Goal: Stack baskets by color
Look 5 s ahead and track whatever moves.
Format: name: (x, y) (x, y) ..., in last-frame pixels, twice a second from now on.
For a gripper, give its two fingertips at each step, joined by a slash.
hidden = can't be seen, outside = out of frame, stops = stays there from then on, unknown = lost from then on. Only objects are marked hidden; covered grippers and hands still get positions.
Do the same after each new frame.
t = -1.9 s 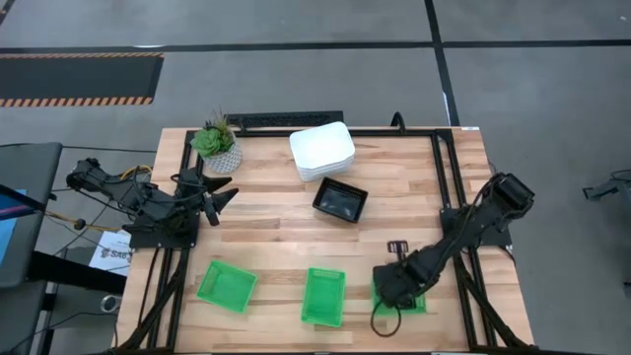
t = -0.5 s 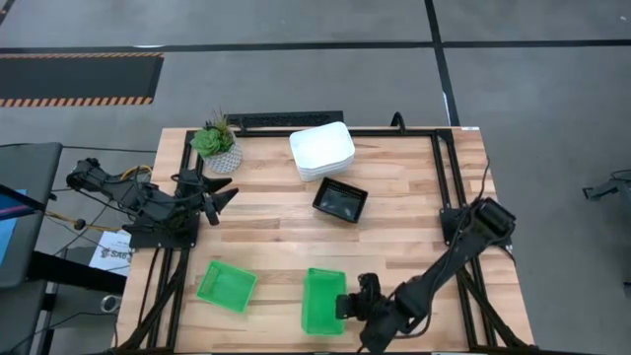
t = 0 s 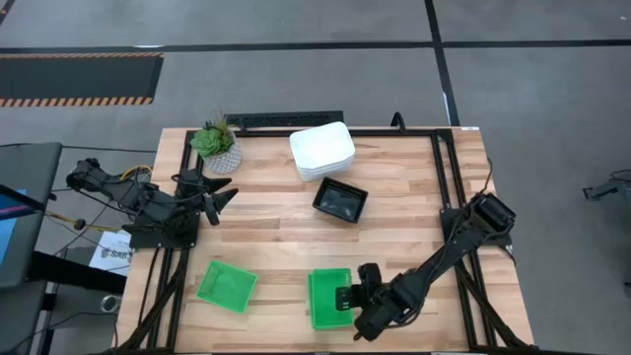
green plastic basket: (332, 298) (333, 300) (330, 299) (330, 300) (330, 301) (330, 301) (333, 300) (332, 281) (331, 262) (330, 247) (331, 246)
green plastic basket: (328, 299) (331, 300) (330, 300) (330, 300) (330, 301) (330, 301) (333, 300) (332, 281) (331, 262) (330, 248) (331, 247)
robot's right gripper: (345, 292)/(345, 292) (345, 294)/(347, 294) (341, 293)/(347, 289) (334, 290)/(342, 283) (342, 292)/(350, 283) (343, 290)/(352, 280) (342, 290)/(350, 281) (342, 272)/(343, 271) (335, 237)/(336, 235) (331, 237)/(337, 227) (300, 215)/(307, 203)

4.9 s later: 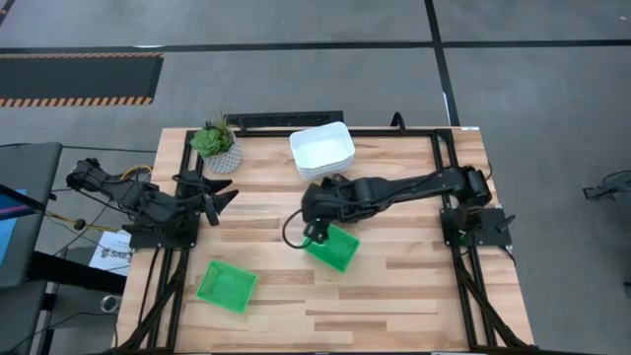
green plastic basket: (227, 286) (227, 286) (227, 286) (227, 286) (227, 285) (231, 286) (246, 260) (319, 232) (333, 231) (329, 237) (322, 246)
robot's right gripper: (313, 214)/(320, 202) (263, 241)/(267, 228) (241, 264)/(243, 251) (243, 271)/(244, 258) (243, 277)/(244, 265) (247, 274)/(247, 267) (253, 252)/(253, 251) (340, 209)/(340, 209) (374, 227)/(374, 227) (349, 234)/(350, 233) (343, 239)/(343, 239)

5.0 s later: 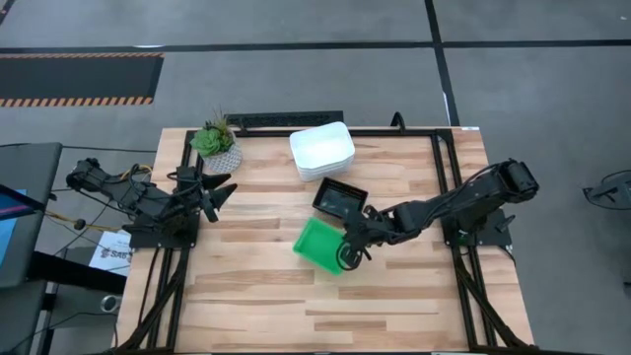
robot's left gripper: (230, 175)/(236, 184) (230, 174)/(235, 183) (229, 174)/(235, 183) (230, 174)/(235, 183) (230, 174)/(235, 183) (228, 172)/(234, 181) (220, 163)/(225, 173) (210, 161)/(217, 169) (231, 184)/(235, 194) (244, 203)/(243, 217) (244, 214)/(241, 228)
robot's right gripper: (343, 239)/(343, 239) (346, 241)/(346, 241) (344, 240)/(347, 235) (344, 239)/(348, 230) (345, 232)/(350, 222) (360, 234)/(358, 222) (387, 213)/(384, 200) (394, 205)/(392, 194) (398, 206)/(395, 196) (398, 210)/(395, 200) (394, 217)/(392, 207)

